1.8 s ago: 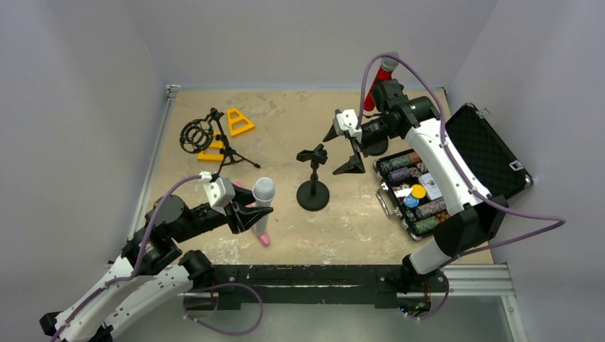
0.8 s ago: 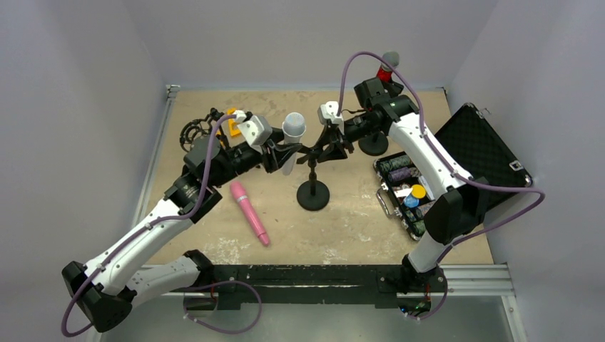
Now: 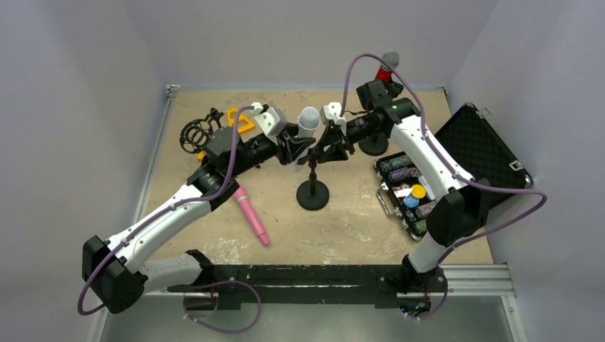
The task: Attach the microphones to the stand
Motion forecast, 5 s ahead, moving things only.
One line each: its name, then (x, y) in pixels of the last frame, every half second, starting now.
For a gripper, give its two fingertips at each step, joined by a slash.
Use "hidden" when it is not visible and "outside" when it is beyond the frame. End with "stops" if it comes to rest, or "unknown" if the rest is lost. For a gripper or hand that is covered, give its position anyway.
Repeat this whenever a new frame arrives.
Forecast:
robot's left gripper: (307, 128)/(314, 138) (307, 127)/(314, 136) (301, 128)/(316, 147) (266, 133)/(288, 159) (246, 173)/(268, 196) (243, 181)/(265, 202) stops
robot's right gripper: (318, 160)/(315, 150) (322, 173)/(315, 147) (324, 175)/(317, 147) (337, 177)/(333, 147) (347, 195)/(346, 164) (350, 196)/(351, 165) stops

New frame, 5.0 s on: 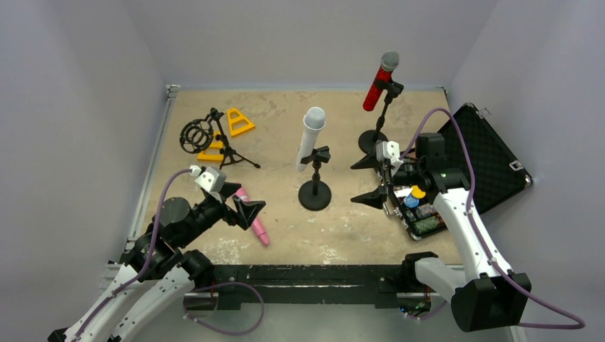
white microphone: (311, 137) (311, 137) (311, 137) (311, 137) (311, 137) (311, 137) (311, 137) (311, 137) (309, 136) (307, 113) (311, 86)
black round-base microphone stand: (314, 181) (314, 181) (314, 181) (314, 181) (314, 181) (314, 181) (314, 181) (314, 181) (315, 182) (318, 160) (323, 137)
robot's left gripper: (242, 185)/(264, 201) (242, 185)/(264, 201) (242, 185)/(264, 201) (242, 185)/(264, 201) (243, 186)/(265, 202) (235, 185)/(259, 199) (235, 178)/(260, 195) (228, 187)/(252, 203) stops
robot's right gripper: (351, 198)/(351, 168) (351, 198)/(351, 168) (351, 198)/(351, 168) (351, 198)/(351, 168) (351, 199)/(351, 167) (352, 199)/(352, 167) (337, 191)/(334, 161) (317, 179)/(315, 155) (312, 175)/(309, 161) (309, 158)/(308, 152) (317, 118)/(319, 113)

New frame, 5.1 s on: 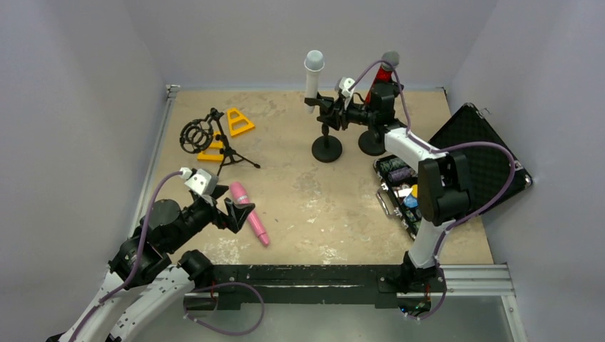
white microphone: (313, 80) (328, 79) (339, 77) stops
robot's left gripper: (229, 187)/(254, 203) (229, 187)/(253, 204) (228, 188)/(252, 205) (229, 189)/(252, 206) (231, 188)/(255, 206) (233, 184)/(258, 198) (212, 152)/(242, 159) (192, 105)/(226, 110) (224, 165)/(247, 170) (247, 214)/(272, 214) (245, 219)/(267, 214)
robot's right gripper: (318, 117)/(321, 111) (322, 122)/(332, 105) (331, 138)/(344, 118) (343, 158)/(356, 138) (362, 172)/(378, 149) (368, 184)/(381, 159) (368, 188)/(380, 162) (367, 193)/(378, 166) stops

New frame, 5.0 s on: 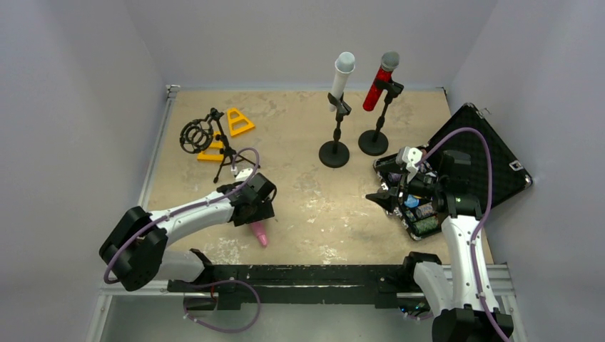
pink microphone: (250, 214) (260, 210) (273, 203) (292, 185) (308, 181) (324, 178) (333, 173) (333, 173) (330, 179) (313, 178) (242, 160)
robot's left gripper: (246, 219)/(267, 213) (257, 217)/(266, 214) (271, 209)/(280, 209) (292, 192)/(298, 195) (310, 189)/(315, 192) (325, 191)/(330, 194) (338, 179)/(345, 182) (314, 170)/(328, 178) (327, 169)/(341, 180) (330, 173)/(337, 178) (230, 150)/(243, 156)
robot's right gripper: (366, 195)/(376, 167) (366, 195)/(377, 167) (365, 197)/(374, 169) (354, 213)/(355, 184) (347, 220)/(343, 193) (338, 209)/(337, 189) (330, 201)/(330, 196) (331, 202)/(331, 197) (332, 210)/(331, 203) (333, 216)/(330, 201) (342, 209)/(341, 184)

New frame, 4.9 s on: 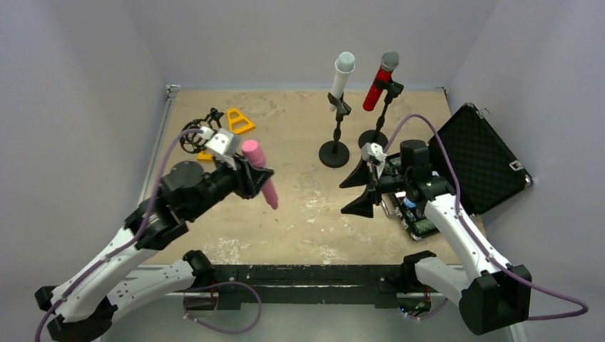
pink microphone: (261, 173) (185, 122) (184, 111) (190, 117) (198, 132) (202, 138) stops
robot's left gripper: (261, 163)/(271, 169) (174, 115)/(191, 116) (167, 95)/(183, 95) (182, 115)/(197, 115) (188, 129)/(201, 127) (170, 135)/(200, 127) (194, 157)/(224, 159) (227, 192)/(248, 199) (222, 197)/(244, 204) (210, 201)/(235, 204) (204, 203)/(230, 205)
robot's right gripper: (341, 210)/(339, 186) (343, 208)/(343, 183) (344, 208)/(344, 182) (343, 207)/(344, 182) (343, 207)/(344, 182) (343, 207)/(344, 182) (353, 200)/(358, 174) (374, 187)/(388, 162) (380, 180)/(398, 159) (396, 163)/(423, 147) (396, 165)/(425, 150)

